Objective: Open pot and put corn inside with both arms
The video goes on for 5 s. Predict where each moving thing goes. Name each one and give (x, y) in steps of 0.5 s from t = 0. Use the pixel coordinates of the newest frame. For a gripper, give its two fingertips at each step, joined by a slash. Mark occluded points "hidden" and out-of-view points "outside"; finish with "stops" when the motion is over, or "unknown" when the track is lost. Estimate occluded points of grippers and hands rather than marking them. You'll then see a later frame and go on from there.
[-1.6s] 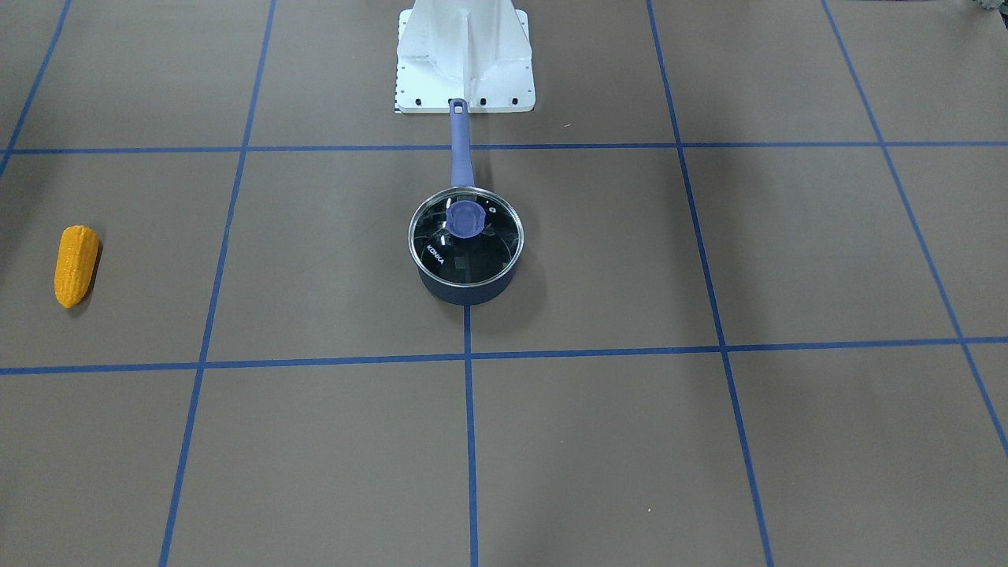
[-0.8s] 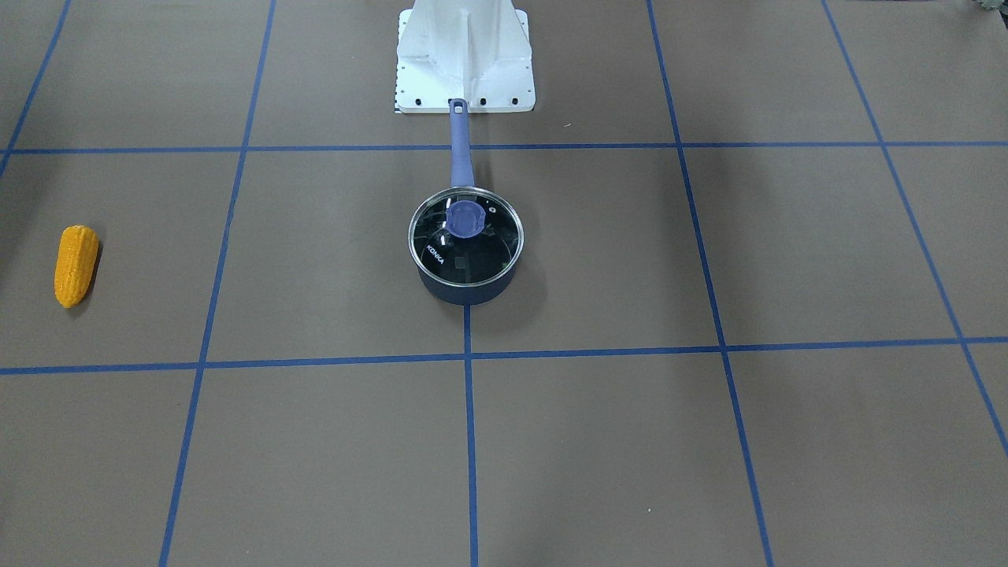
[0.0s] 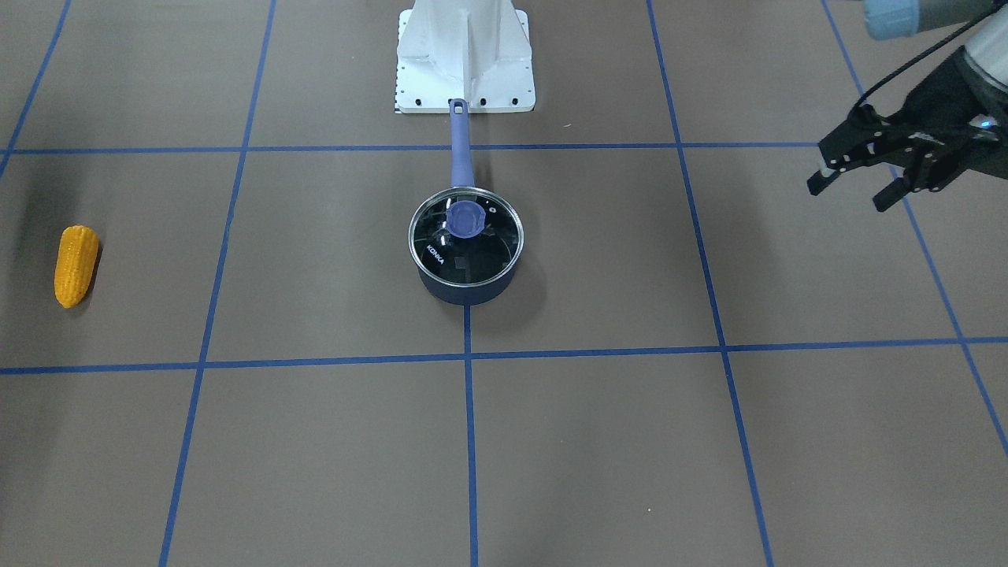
yellow corn cob: (76, 265) (76, 265) (76, 265) (76, 265) (76, 265) (77, 265) (79, 267) (82, 268) (82, 271) (82, 275) (138, 272)
glass lid with blue knob: (466, 235) (466, 235) (466, 235) (466, 235) (466, 235) (466, 235) (466, 235) (466, 235) (466, 235) (466, 235) (522, 240)
robot's left gripper: (876, 207)/(815, 191) (711, 191)/(647, 183) (617, 169)/(552, 165) (544, 174)/(479, 173) (516, 186)/(452, 187) (504, 209)/(441, 212) (503, 229)/(441, 233) (505, 234)/(444, 238) (494, 225)/(437, 228) (485, 228)/(445, 230) (499, 212)/(457, 211)
robot's right gripper: outside (5, 292)/outside (44, 271)/outside (67, 263)/(7, 274) (80, 258)/(21, 269) (87, 259)/(34, 268) (83, 263)/(51, 268) (84, 265)/(61, 269) (81, 268)/(59, 272) (82, 271)/(59, 276) (110, 279)/(86, 282)

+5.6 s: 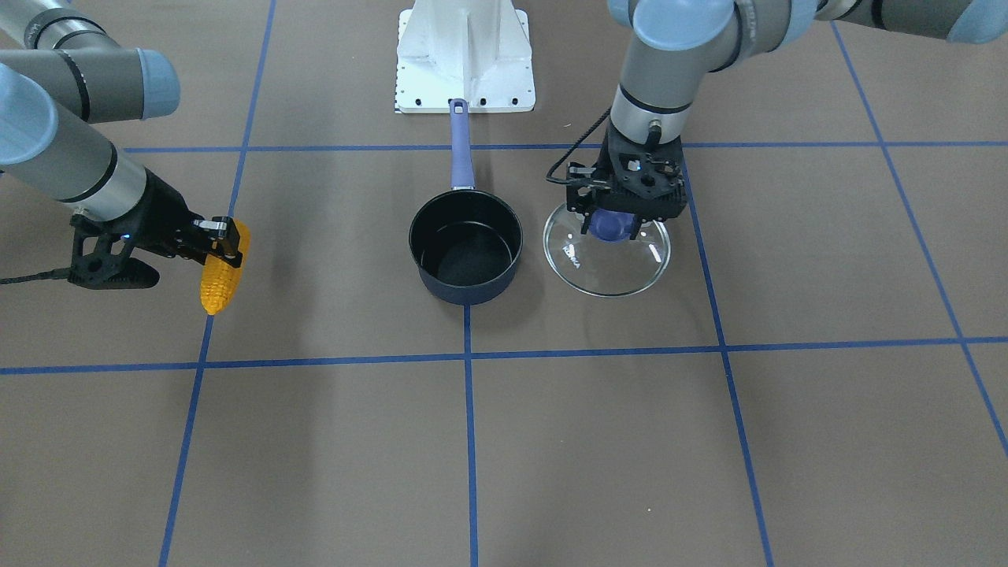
yellow corn cob: (224, 268) (284, 244) (344, 219) (403, 195) (419, 204) (433, 213) (436, 219) (439, 225) (450, 239) (459, 246) (464, 247)
glass lid with blue knob: (606, 247) (672, 257) (738, 267) (803, 277) stops
robot's left gripper: (626, 235)/(583, 230) (735, 261)/(693, 252) (799, 281)/(760, 270) (825, 276)/(790, 264) (834, 267)/(799, 255) (835, 269)/(801, 258) (834, 271)/(800, 259) (842, 269)/(792, 251) (853, 261)/(803, 241) (862, 260)/(812, 240) (901, 258)/(850, 236)
robot's right gripper: (228, 266)/(206, 268) (299, 236)/(276, 235) (365, 208)/(342, 206) (413, 195)/(390, 193) (435, 200)/(412, 198) (443, 209)/(420, 207) (443, 210)/(421, 208) (445, 219)/(423, 217) (456, 228)/(435, 226) (466, 229)/(412, 226) (327, 289)/(258, 296)

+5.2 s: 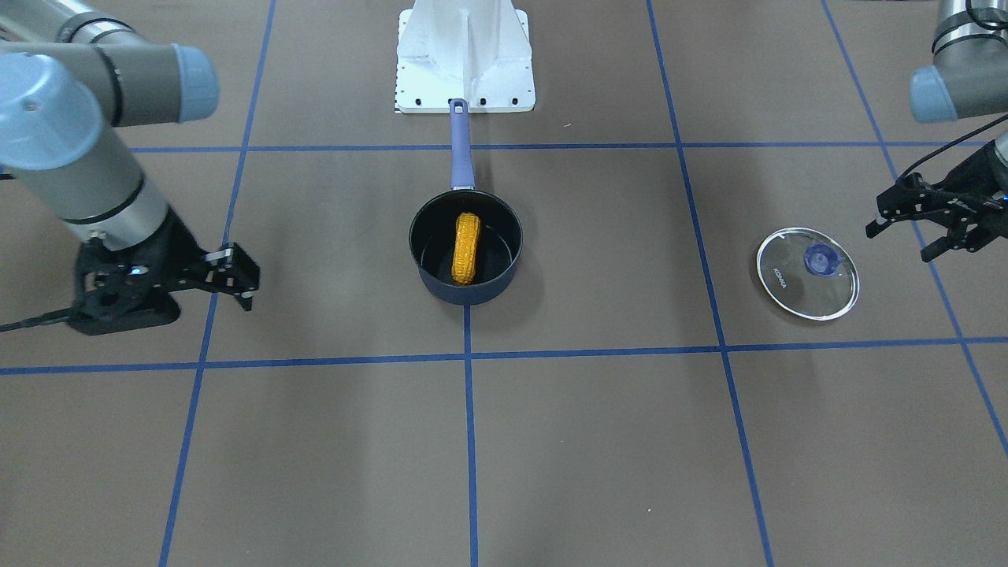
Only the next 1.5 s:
robot's left gripper: (920, 257)/(868, 235) (1006, 257)/(948, 233) outside outside
robot's right gripper: (252, 308)/(178, 320) (20, 311)/outside outside outside

